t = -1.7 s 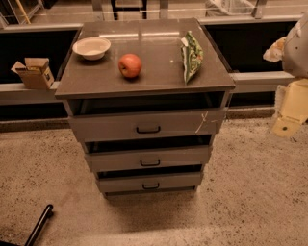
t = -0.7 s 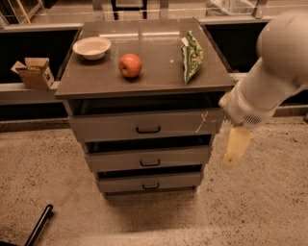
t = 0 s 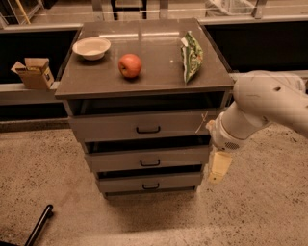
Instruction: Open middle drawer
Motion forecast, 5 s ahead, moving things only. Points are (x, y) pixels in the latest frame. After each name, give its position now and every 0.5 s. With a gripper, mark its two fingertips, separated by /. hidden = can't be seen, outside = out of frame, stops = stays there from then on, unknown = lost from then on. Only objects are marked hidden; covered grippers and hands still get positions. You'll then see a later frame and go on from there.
robot gripper: (206, 126)/(213, 182) (209, 129)/(214, 182) (206, 129)/(212, 179) (199, 131)/(207, 178) (189, 137)/(200, 183) (179, 143)/(192, 187) (173, 142)/(184, 184) (170, 142)/(177, 182) (169, 145)/(173, 179) (169, 149)/(171, 175) (169, 149)/(172, 176)

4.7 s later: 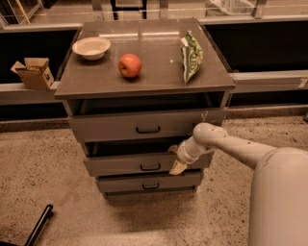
grey drawer with black handle: (149, 158) (149, 159) (149, 161) (149, 162) (149, 163) (149, 165) (150, 170) (150, 175) (151, 176) stops
robot gripper: (169, 150)/(171, 173) (169, 148)/(173, 177) (170, 146)/(175, 181) (170, 147)/(176, 184) (169, 155)/(175, 186) (169, 162)/(174, 186) (169, 166)/(173, 181) (169, 169)/(171, 177) (169, 166)/(170, 169) (174, 173)/(176, 178) (174, 178)/(180, 188)

